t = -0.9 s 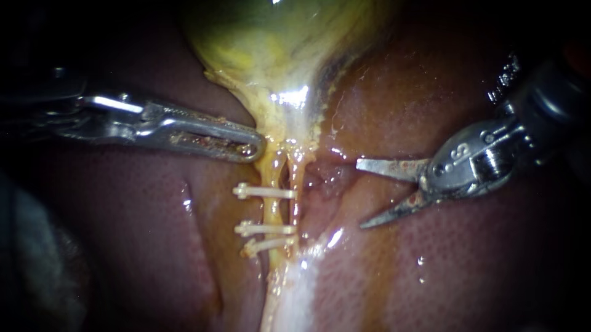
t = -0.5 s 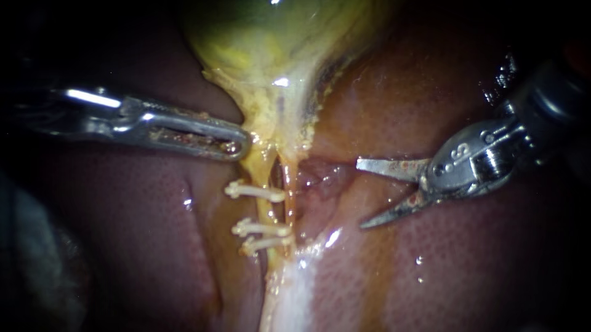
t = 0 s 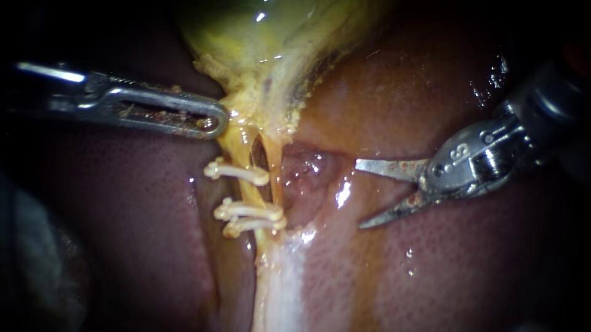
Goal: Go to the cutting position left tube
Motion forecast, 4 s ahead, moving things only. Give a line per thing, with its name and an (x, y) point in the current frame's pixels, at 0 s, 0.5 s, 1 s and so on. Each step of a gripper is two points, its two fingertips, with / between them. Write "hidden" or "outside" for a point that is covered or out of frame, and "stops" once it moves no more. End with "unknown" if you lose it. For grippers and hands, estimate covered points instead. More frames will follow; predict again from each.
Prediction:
yellow duct with three white clips: (249, 192) (249, 192) (249, 192) (249, 194) (249, 195) (247, 196) (239, 196) (232, 196) (224, 196)
right gripper: (356, 164)/(358, 227) (312, 176)/(309, 240) (276, 187)/(270, 249) (253, 180)/(251, 241) (248, 182)/(245, 236) (225, 195)/(223, 248) (205, 193)/(202, 247) (185, 192)/(181, 245) (165, 190)/(161, 243)

